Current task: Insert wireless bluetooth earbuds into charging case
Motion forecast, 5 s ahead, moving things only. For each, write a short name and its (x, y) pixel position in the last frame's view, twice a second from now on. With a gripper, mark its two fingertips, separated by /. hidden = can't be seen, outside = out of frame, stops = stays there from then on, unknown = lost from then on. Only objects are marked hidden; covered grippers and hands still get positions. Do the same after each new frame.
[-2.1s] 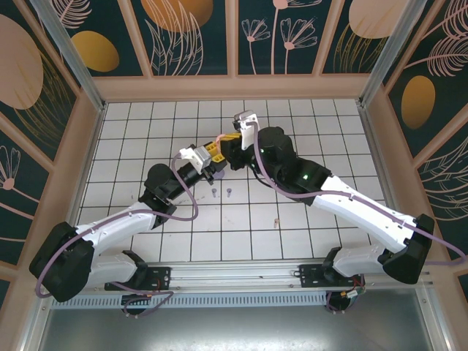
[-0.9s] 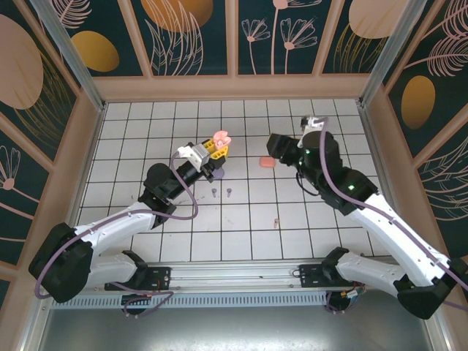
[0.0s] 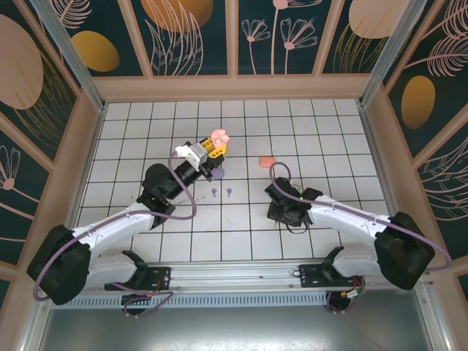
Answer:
robot's right gripper: (273, 212)/(285, 215) (272, 217)/(282, 219) (271, 218)/(280, 219) (275, 219)/(279, 219) (267, 197)/(271, 198) (259, 126)/(263, 127) (241, 117)/(245, 116) (227, 126)/(231, 124) (228, 129)/(232, 128) stops

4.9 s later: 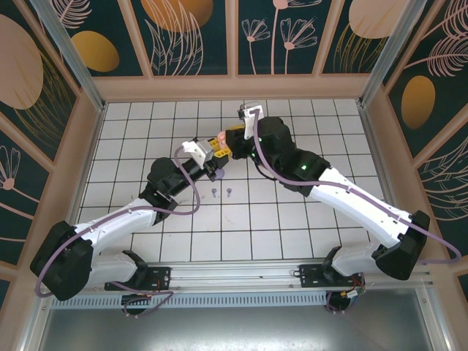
round pink charging case: (224, 139) (227, 143) (227, 140) (229, 142) (235, 144) (245, 147) (250, 149) hidden hidden (252, 161) (252, 161)
robot's left gripper: (227, 141)/(231, 145) (228, 144)/(232, 148) (228, 141)/(232, 145) (230, 144)/(234, 148) (236, 150)/(239, 155) (242, 145)/(245, 148) (253, 152)/(257, 152) (254, 161)/(258, 160) (249, 160)/(259, 159) (226, 132)/(248, 133) (177, 126)/(204, 123)
robot's right gripper: (228, 129)/(231, 128) (228, 136)/(233, 134) (234, 117)/(252, 113) (229, 109)/(235, 108) (238, 134)/(238, 134) (281, 151)/(286, 152) (285, 162)/(293, 165) (288, 160)/(298, 163) (286, 160)/(298, 163) (281, 161)/(295, 165) (249, 168)/(263, 169)

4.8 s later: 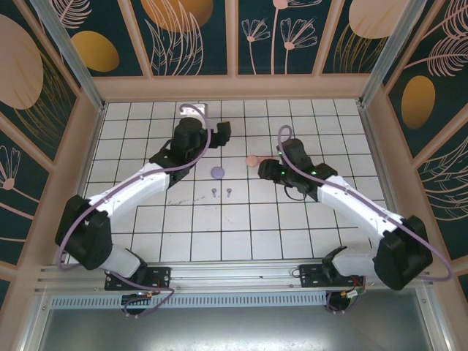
robot's left gripper: (198, 122)/(224, 121) (160, 131)/(187, 125) (142, 139)/(164, 124) (137, 143)/(159, 127) (137, 142)/(157, 126) (163, 145)/(181, 136) (192, 150)/(205, 147) (211, 150)/(217, 149) (219, 144)/(223, 144) (222, 140)/(226, 139) (223, 138)/(225, 138)
robot's right gripper: (262, 168)/(277, 170) (229, 167)/(244, 167) (213, 172)/(229, 170) (211, 174)/(226, 172) (212, 173)/(223, 172) (229, 157)/(240, 158) (234, 131)/(243, 138) (224, 133)/(233, 140) (220, 132)/(228, 139) stops

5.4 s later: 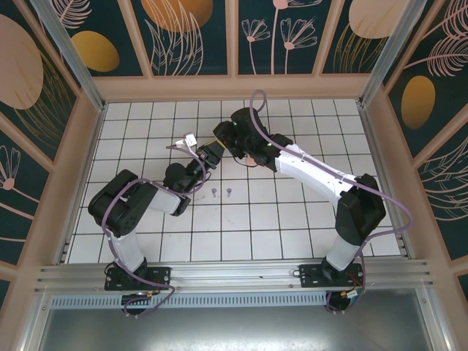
round purple charging case: hidden hidden (230, 140) (247, 149) (249, 154) stops
robot's left gripper: (222, 138)/(224, 137) (222, 138)/(223, 138) (230, 141)/(231, 141) (247, 152)/(248, 153) stops
robot's right gripper: (216, 131)/(224, 139) (218, 125)/(230, 139) (266, 133)/(279, 145) (259, 150)/(275, 149) (252, 155)/(267, 152) (268, 152)/(282, 152) (255, 151)/(267, 149) (257, 148)/(268, 147) (265, 150)/(276, 149) (258, 155)/(265, 153) (256, 154)/(262, 153)

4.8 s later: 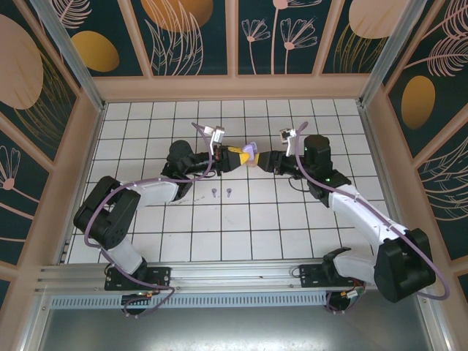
round purple charging case: (250, 151) (250, 151) (252, 151) (253, 151) (254, 151) (252, 158) (249, 165) (247, 166) (245, 166) (244, 165) (216, 151)
robot's left gripper: (249, 153)/(249, 154) (249, 153)/(249, 154) (249, 153)/(249, 154) (248, 150)/(249, 153) (241, 147)/(247, 153) (242, 136)/(248, 147) (240, 160)/(243, 168) (242, 166)/(244, 172) (242, 168)/(243, 171) (242, 168)/(243, 170) (210, 136)/(213, 137)
robot's right gripper: (255, 156)/(262, 154) (256, 151)/(262, 150) (254, 151)/(259, 150) (254, 149)/(254, 149) (261, 152)/(261, 152) (260, 159)/(260, 158) (256, 165)/(256, 165) (250, 163)/(250, 163) (249, 163)/(249, 163) (249, 163)/(258, 158) (248, 164)/(260, 160)

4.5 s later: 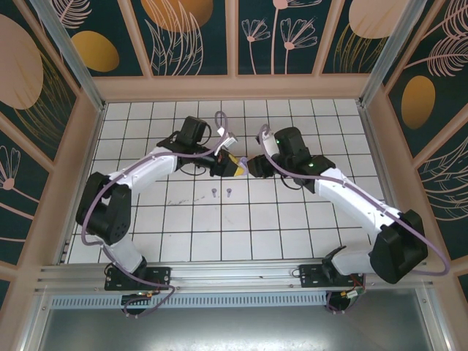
round purple charging case: (244, 165) (216, 151) (189, 136) (162, 122) (157, 123) (155, 124) (155, 124) (165, 124) (193, 138) (214, 148) (221, 150)
robot's left gripper: (242, 167)/(243, 170) (209, 135)/(212, 137) (171, 121)/(176, 121) (162, 125)/(166, 124) (158, 126)/(162, 125) (157, 127)/(161, 126) (157, 127)/(161, 126) (166, 128)/(171, 128) (194, 141)/(198, 143) (216, 153)/(219, 157) (221, 152)/(224, 157)
robot's right gripper: (249, 163)/(259, 157) (247, 165)/(260, 161) (222, 177)/(235, 176) (212, 186)/(223, 184) (211, 189)/(220, 187) (210, 190)/(218, 188) (211, 190)/(216, 189) (217, 164)/(221, 163) (245, 136)/(249, 137) (241, 132)/(245, 130) (229, 138)/(232, 135)

